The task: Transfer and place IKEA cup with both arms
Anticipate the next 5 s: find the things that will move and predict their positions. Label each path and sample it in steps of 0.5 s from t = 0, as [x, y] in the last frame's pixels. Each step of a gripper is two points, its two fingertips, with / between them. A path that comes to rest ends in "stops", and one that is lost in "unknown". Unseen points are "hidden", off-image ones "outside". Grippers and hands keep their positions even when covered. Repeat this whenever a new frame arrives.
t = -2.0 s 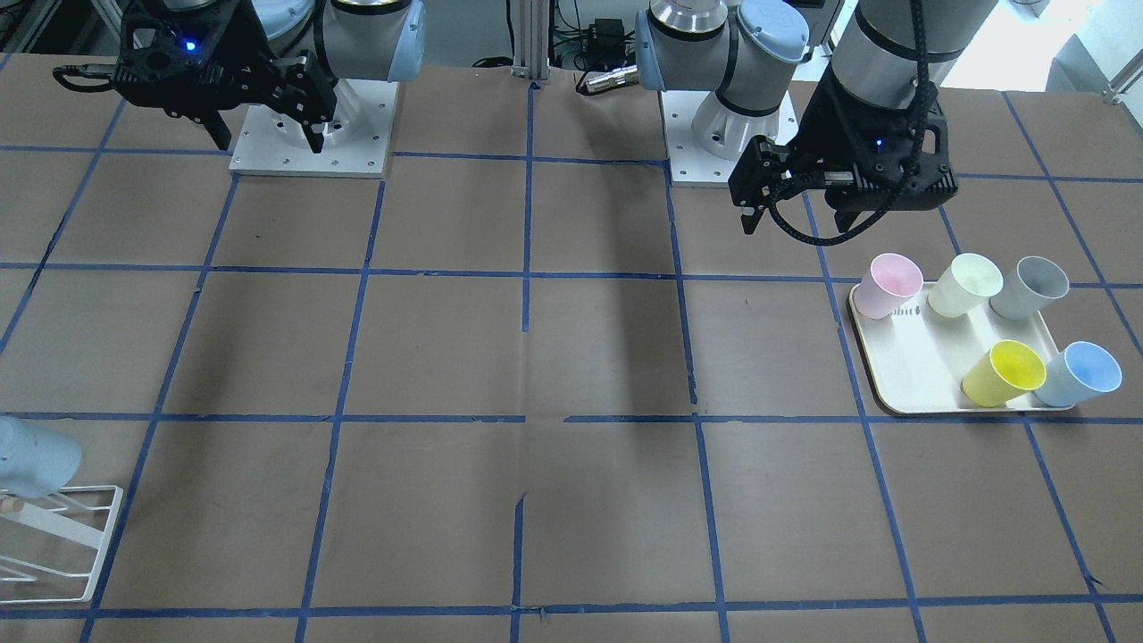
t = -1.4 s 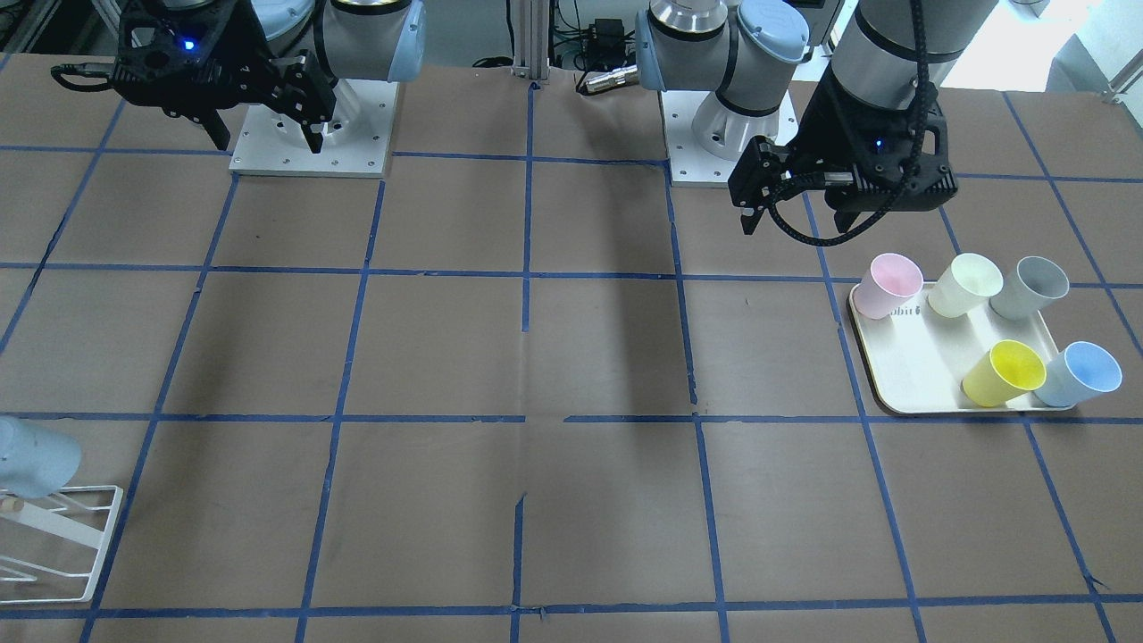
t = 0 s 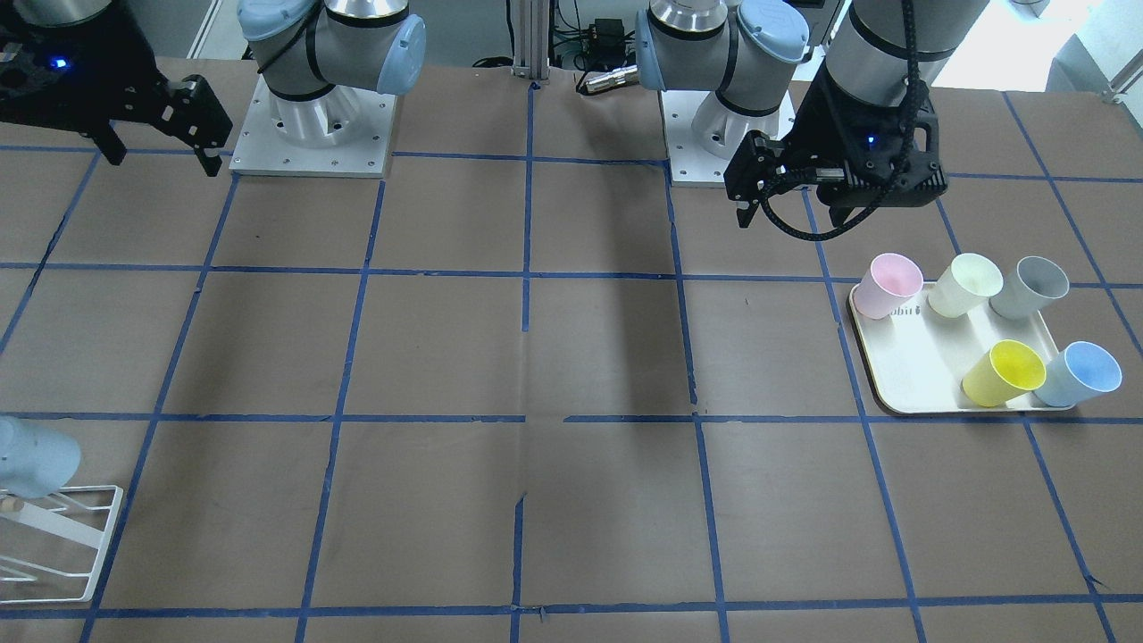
light blue cup: [29, 457] [29, 457] [29, 457] [29, 457] [29, 457] [29, 457] [29, 458] [30, 461] [20, 460] [7, 427] [40, 383]
robot's right gripper: [211, 171]/[123, 160] [123, 220]/[35, 215] [54, 309]/outside [38, 369]/outside [43, 404]/outside [50, 430]/outside [53, 438]/outside [50, 441]/outside [30, 445]/outside [5, 429]/outside outside

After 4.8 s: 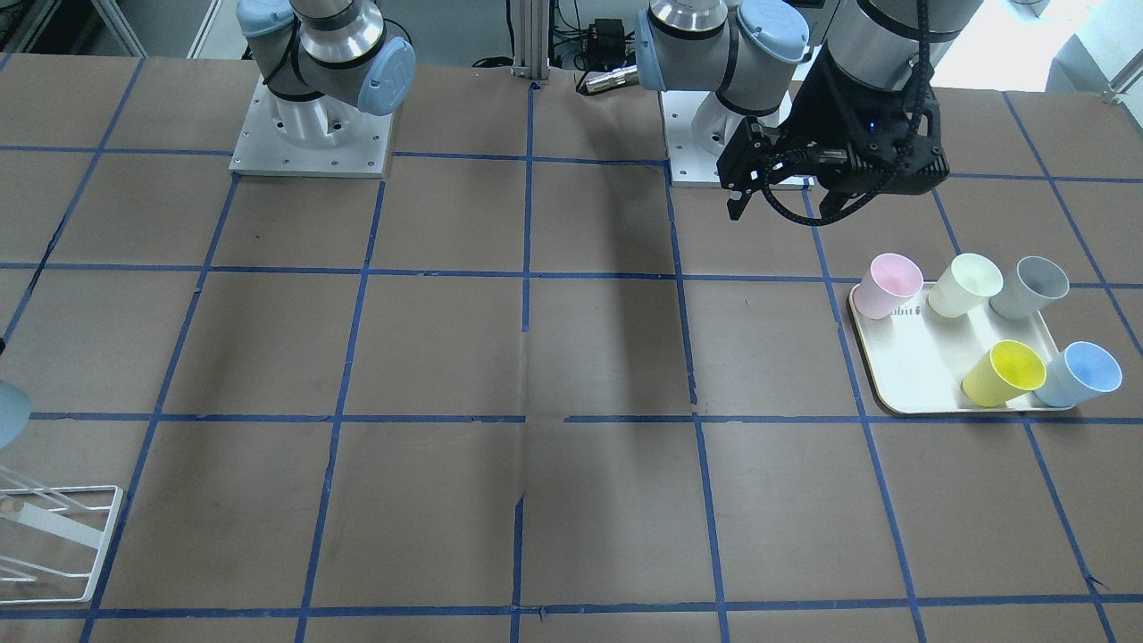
light blue cup: [0, 409] [91, 350] [201, 290] [355, 227] [508, 165] [549, 150] [559, 147] [567, 145] stops
robot's left gripper: [819, 218]/[735, 215] [806, 216]/[725, 209] [804, 197]/[745, 170] [741, 199]/[728, 156] [677, 211]/[682, 167] [626, 208]/[639, 158] [600, 203]/[614, 152] [587, 198]/[598, 156] [577, 191]/[589, 149] [575, 179]/[579, 165] [577, 169]/[577, 167]
robot's right gripper: outside [50, 312]/outside [251, 274]/[187, 284] [437, 202]/[387, 229] [524, 128]/[492, 170] [544, 125]/[531, 163] [546, 132]/[535, 165] stops

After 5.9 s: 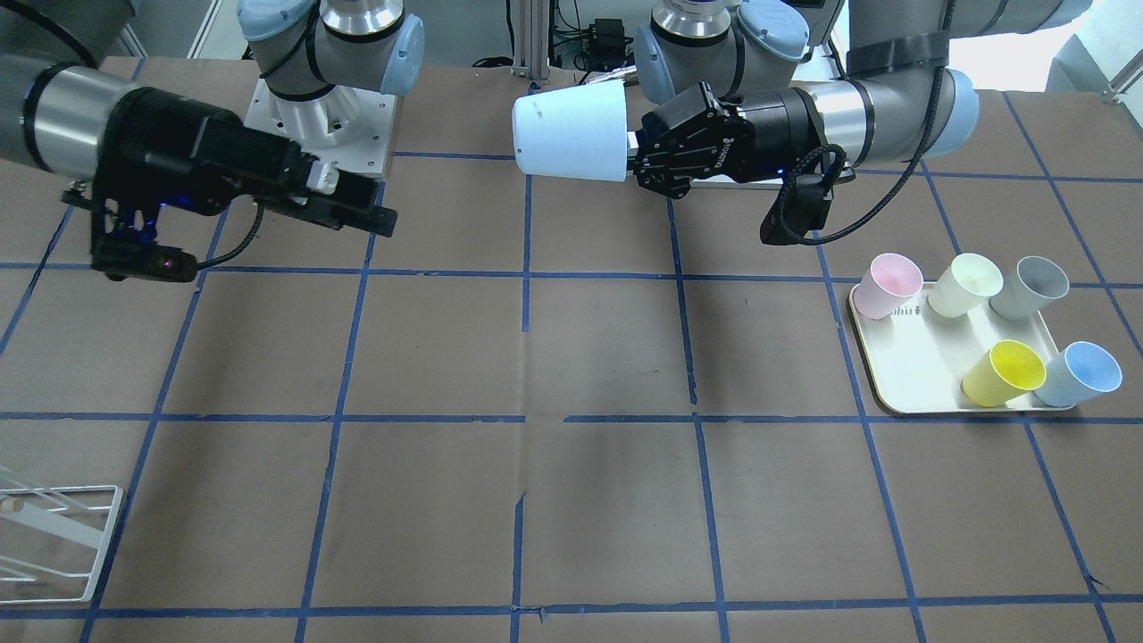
light blue cup: [571, 134] [689, 194] [821, 275] [908, 335] [941, 368] [936, 375] [921, 375] stops
robot's left gripper: [590, 163]/[590, 161] [706, 208]/[705, 207] [859, 285]/[858, 284] [959, 350]/[958, 350] [979, 375]/[977, 375] [958, 381]/[957, 381] [949, 380]/[948, 379] [946, 379]/[944, 378] [961, 379]/[935, 376] [987, 367]/[941, 364] [916, 336]/[838, 338]
robot's right gripper: [384, 199]/[400, 222] [327, 242]/[314, 243] [311, 216]/[260, 201] [303, 202]/[225, 180] stops

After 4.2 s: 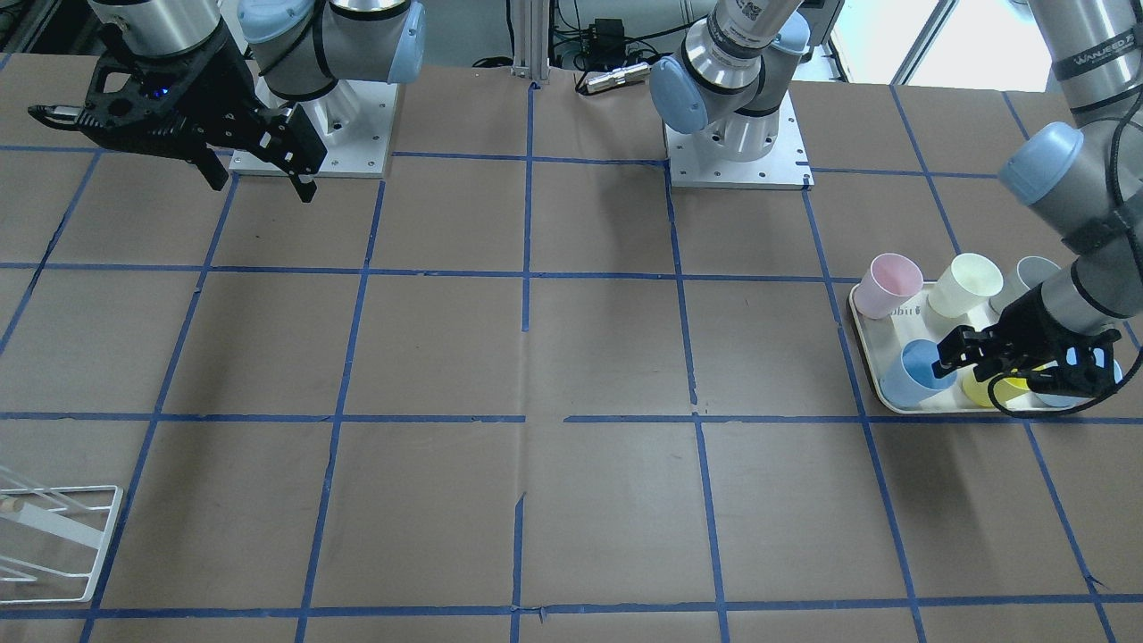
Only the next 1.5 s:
robot's left gripper: [974, 375]/[937, 372] [967, 361]/[915, 360] [882, 304]/[797, 306] [853, 238]/[762, 240]

